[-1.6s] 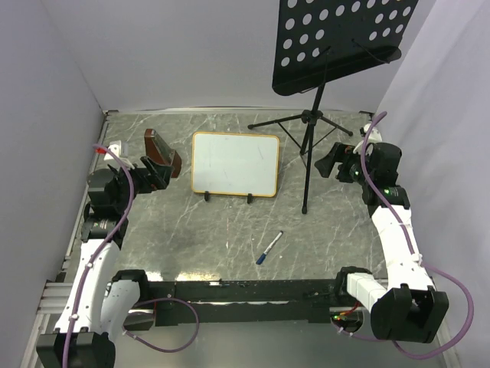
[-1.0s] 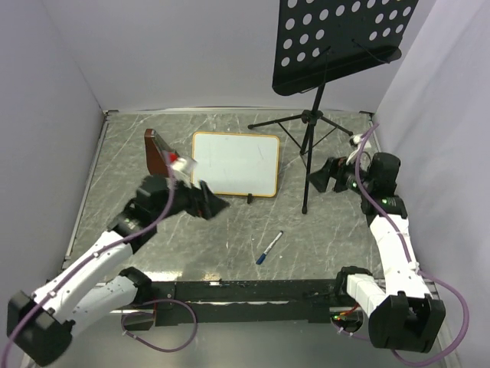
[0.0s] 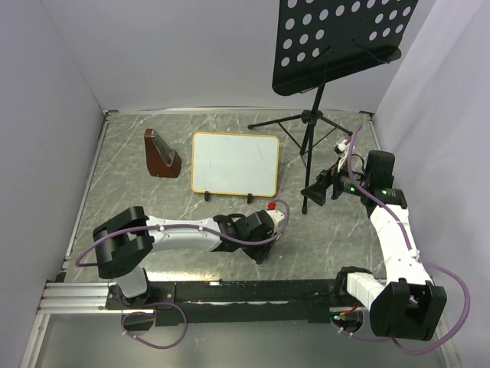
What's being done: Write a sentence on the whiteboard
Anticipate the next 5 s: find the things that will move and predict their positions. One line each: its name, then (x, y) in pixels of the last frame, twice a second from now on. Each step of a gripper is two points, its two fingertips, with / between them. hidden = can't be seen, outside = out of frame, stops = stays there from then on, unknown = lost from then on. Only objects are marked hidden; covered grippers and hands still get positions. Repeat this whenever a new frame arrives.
white marker: (271, 245) hidden hidden (266, 221) (267, 217) (267, 214) stops
robot's left gripper: (260, 251)/(266, 257) (260, 254)/(264, 258) (257, 259)/(257, 260) (252, 238)/(252, 238) (256, 228)/(256, 229) (258, 226)/(258, 226) (260, 225)/(260, 226) (257, 221)/(263, 226) (238, 212)/(253, 225) (258, 226)/(261, 230) (254, 226)/(255, 226)
robot's right gripper: (302, 190)/(317, 177) (303, 190)/(317, 177) (302, 191)/(316, 178) (285, 208)/(291, 195) (271, 214)/(273, 206) (268, 213)/(269, 209) (265, 214)/(266, 212) stops

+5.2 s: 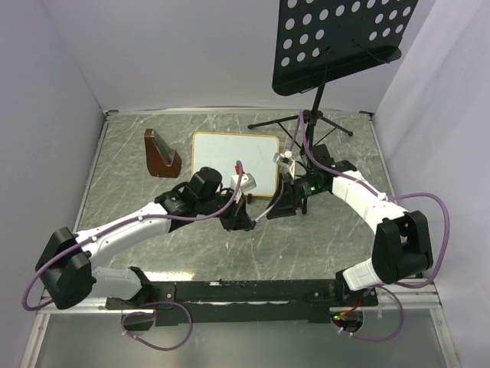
white marker: (267, 212) (268, 214) (269, 215) (269, 206) (271, 193) (266, 194) (260, 207) (259, 215) stops
blue marker cap: (251, 225) (252, 227) (252, 227) (251, 213) (253, 193) (248, 193) (241, 210) (240, 221) (239, 221) (239, 220) hidden
robot's left gripper: (252, 226)/(253, 227) (251, 232)/(251, 232) (253, 230)/(253, 230) (221, 205)/(237, 222) (214, 199)/(232, 214) (219, 190)/(233, 215) (233, 194)/(243, 221) (241, 210)/(245, 230) (243, 222)/(243, 223) stops
robot's right gripper: (266, 217)/(265, 212) (263, 224)/(261, 219) (261, 221)/(261, 220) (262, 207)/(262, 205) (263, 190)/(264, 189) (257, 193)/(258, 192) (252, 211)/(252, 209) (251, 218)/(251, 216) stops

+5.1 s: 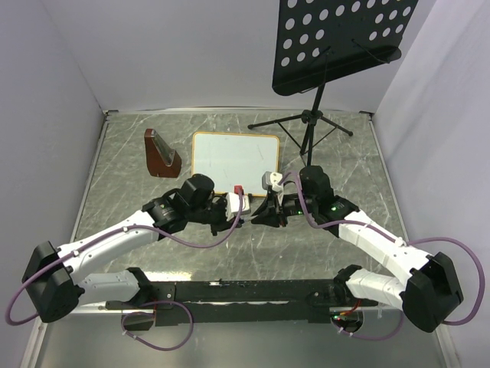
white marker: (258, 217) (257, 216) (260, 213) (264, 207) (268, 201) stops
robot's left gripper: (240, 223)/(241, 225) (240, 222)/(240, 224) (240, 224)/(240, 226) (211, 219)/(211, 220) (225, 221)/(226, 222) (227, 239)/(228, 239) (211, 226)/(232, 228) (184, 166)/(203, 165) (185, 164)/(201, 166) (185, 170)/(201, 173) (176, 172)/(194, 174)
robot's right gripper: (251, 221)/(251, 217) (251, 225)/(251, 216) (251, 221)/(251, 219) (262, 211)/(262, 209) (268, 200)/(269, 199) (269, 198)/(270, 196) (271, 197)/(271, 195) (272, 201)/(272, 199) stops

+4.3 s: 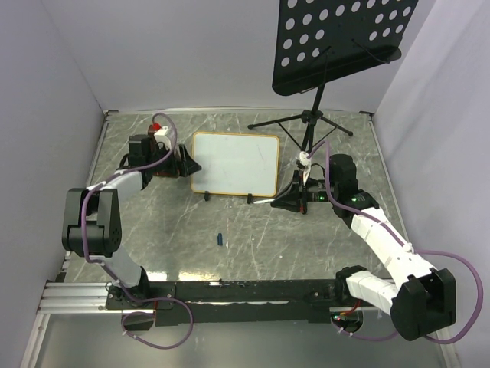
brown wooden metronome: (162, 156) hidden hidden hidden hidden hidden (146, 149) stops
robot's left gripper: (185, 165)/(201, 168) (180, 173)/(198, 177) (178, 170)/(184, 169) (170, 164)/(174, 163) (155, 163)/(160, 162) (157, 156)/(178, 155) (185, 160)/(196, 165) (198, 167)/(202, 169) (201, 162)/(203, 164) (205, 165)/(205, 165) (204, 154)/(204, 154)

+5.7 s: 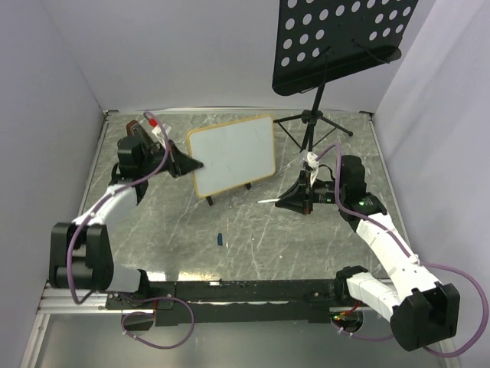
white marker: (275, 200) (275, 203) (275, 204) (275, 205) (260, 208) (250, 206) (246, 200) (241, 197) (238, 195) stops
yellow-framed whiteboard: (232, 156) (235, 166) (239, 181) (244, 192) (241, 192) (241, 194) (243, 198) stops
wire easel with black feet: (223, 176) hidden (217, 162) stops
robot's left gripper: (202, 164)/(203, 164) (205, 178)/(205, 179) (209, 198)/(209, 198) (216, 204)/(217, 204) (214, 208)/(215, 208) (214, 209)/(214, 209) (216, 214)/(217, 214) stops
robot's right gripper: (275, 202)/(276, 200) (276, 204)/(276, 202) (276, 205)/(277, 203) (276, 206)/(276, 204) (258, 209)/(258, 207) (250, 209)/(250, 206) (247, 199)/(247, 196) (241, 194)/(241, 191) (236, 198)/(236, 196) stops

